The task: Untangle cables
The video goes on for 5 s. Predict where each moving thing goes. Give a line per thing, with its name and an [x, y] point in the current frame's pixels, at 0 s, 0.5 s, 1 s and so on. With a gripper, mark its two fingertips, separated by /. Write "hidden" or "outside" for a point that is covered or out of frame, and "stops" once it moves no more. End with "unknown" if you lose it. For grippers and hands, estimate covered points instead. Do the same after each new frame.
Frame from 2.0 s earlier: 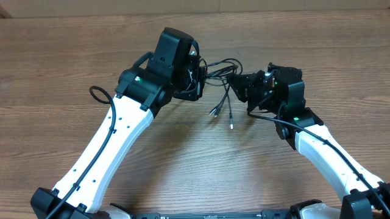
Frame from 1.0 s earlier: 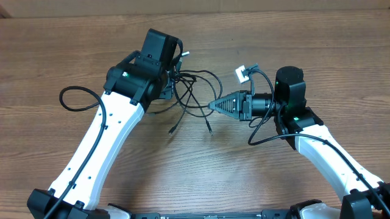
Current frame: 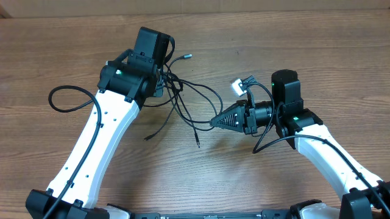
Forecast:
black cable: [191, 103] [187, 102] [180, 101] [174, 99] [181, 101] [189, 108] [197, 111] [205, 111] [202, 113] [199, 112] [197, 111]
black cable bundle: [169, 96] [168, 97] [167, 99] [166, 100] [172, 101] [178, 106] [187, 111] [195, 111] [193, 112] [189, 111] [186, 109]
robot's left gripper: [150, 71]/[150, 71] [146, 70]/[146, 70] [143, 69]/[143, 69] [149, 70]/[149, 69] [160, 73]/[160, 73] [170, 87]/[171, 87] [184, 90]/[184, 90] [193, 91]/[193, 90] [186, 101]/[195, 78] [165, 100]/[180, 71] [158, 101]/[179, 75]
robot's right gripper: [212, 123]/[212, 123] [213, 128]/[213, 128] [211, 126]/[213, 117] [210, 124]/[214, 116] [210, 120]/[215, 115] [208, 108]/[214, 98] [208, 112]/[214, 93] [203, 109]/[205, 103] [204, 106]/[204, 106] stops

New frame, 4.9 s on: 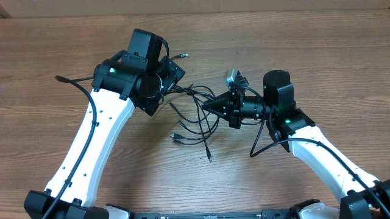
black cable: [197, 111] [197, 112] [197, 113] [197, 112] [197, 112] [196, 111] [197, 110] [207, 108] [217, 106] [223, 105] [224, 103]
black cable bundle: [186, 109] [186, 109] [186, 110] [187, 110] [187, 109] [190, 109] [191, 109] [169, 105] [147, 102] [133, 103] [132, 109]
robot's left gripper: [158, 101]/[178, 75] [157, 100]/[178, 74] [158, 98]/[175, 76] [158, 98]/[176, 76] [158, 98]/[176, 76] [164, 91]/[170, 83] [166, 87]/[166, 86] [113, 77]/[113, 77] [90, 81]/[90, 81] [88, 83]/[88, 83] [84, 84]/[84, 84]
robot's right gripper: [204, 105]/[204, 105] [202, 108]/[202, 108] [201, 112]/[201, 112] [201, 111]/[201, 111] [201, 108]/[201, 108] [201, 106]/[201, 106] [201, 107]/[201, 107] [212, 97]/[212, 97] [241, 89]/[241, 89] [248, 87]/[248, 87] [257, 87]/[257, 87]

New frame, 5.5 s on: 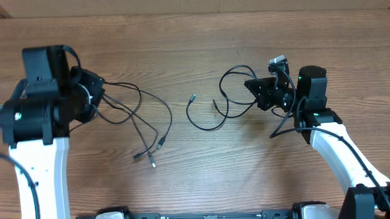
black cable: [224, 102] [224, 102] [221, 97] [217, 102] [219, 104] [221, 107] [222, 108] stops
robot's left gripper: [100, 88]/[100, 88] [114, 103]/[132, 73] [126, 94]/[149, 70] [149, 93]/[174, 71] [173, 96]/[193, 76] [188, 103]/[203, 80] [193, 113]/[212, 84] [183, 101]/[207, 87] [176, 96]/[197, 106] [197, 100]/[206, 117] [209, 107]/[210, 109]
robot's right gripper: [247, 83]/[247, 83] [245, 84]/[245, 84] [235, 83]/[235, 83] [229, 90]/[229, 90] [230, 92]/[230, 92] stops

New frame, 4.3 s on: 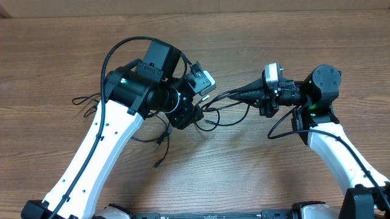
black cable: [222, 108] [222, 109] [223, 111] [223, 111] [224, 108] [224, 104] [219, 101] [214, 97] [210, 91] [207, 81] [204, 72]
robot's left gripper: [191, 101]/[202, 117] [207, 105]/[209, 110] [206, 103]/[211, 115] [207, 109]/[207, 109] [210, 107]/[210, 107] [195, 95]/[195, 95] [186, 91]/[186, 91] [188, 89]/[188, 89] [191, 88]/[191, 88] [183, 74]/[183, 74] [183, 67]/[183, 67]
robot's right gripper: [230, 94]/[230, 94] [230, 94]/[230, 93] [230, 94]/[230, 93] [230, 94]/[230, 93] [231, 106]/[230, 82] [231, 112]/[229, 76] [230, 99]/[231, 72] [231, 85]/[231, 76] [231, 83]/[231, 77] [231, 84]/[231, 77] [228, 84]/[235, 82]

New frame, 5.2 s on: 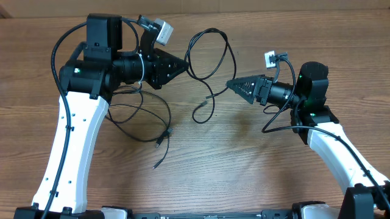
black cable: [209, 71] [211, 72] [210, 74] [216, 77] [214, 76] [209, 73] [207, 72] [214, 71] [220, 71] [226, 72] [229, 72]
robot's left gripper: [187, 65]/[187, 65] [189, 67]/[189, 67] [189, 68]/[189, 68] [194, 70]/[194, 70] [192, 69]/[192, 69] [185, 72]/[185, 72] [181, 80]/[181, 80] [190, 85]/[190, 85] [200, 89]/[200, 89] [221, 95]/[221, 95] [232, 83]/[233, 83]
robot's right gripper: [229, 84]/[235, 81] [232, 81]/[235, 80] [232, 81]/[234, 80] [233, 80]/[234, 80] [233, 80]/[233, 80] [232, 74]/[232, 74] [234, 68]/[234, 68] [243, 50]/[243, 50] [244, 48]/[244, 48] [246, 46]/[246, 46] [244, 48]/[244, 48]

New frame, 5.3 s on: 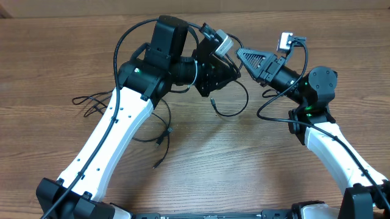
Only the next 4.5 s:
black cable: [230, 72] [222, 70] [222, 70] [221, 70] [222, 70] [227, 72] [222, 69] [196, 64] [195, 76] [199, 89]
robot's left gripper: [236, 74]/[236, 75] [226, 62]/[226, 63] [212, 52]/[212, 52] [215, 42]/[215, 42] [222, 43]/[222, 43] [232, 48]/[232, 48] [223, 43]/[223, 43] [179, 28]/[179, 28] [187, 39]/[187, 38] [198, 53]/[198, 53]
robot's right gripper: [238, 53]/[238, 53] [231, 63]/[234, 69] [230, 63]/[234, 69] [223, 68]/[227, 74] [222, 70]/[225, 74] [222, 71]/[224, 73] [223, 76]/[223, 76] [222, 99]/[223, 99] [219, 90]/[231, 97] [216, 90]/[227, 80]

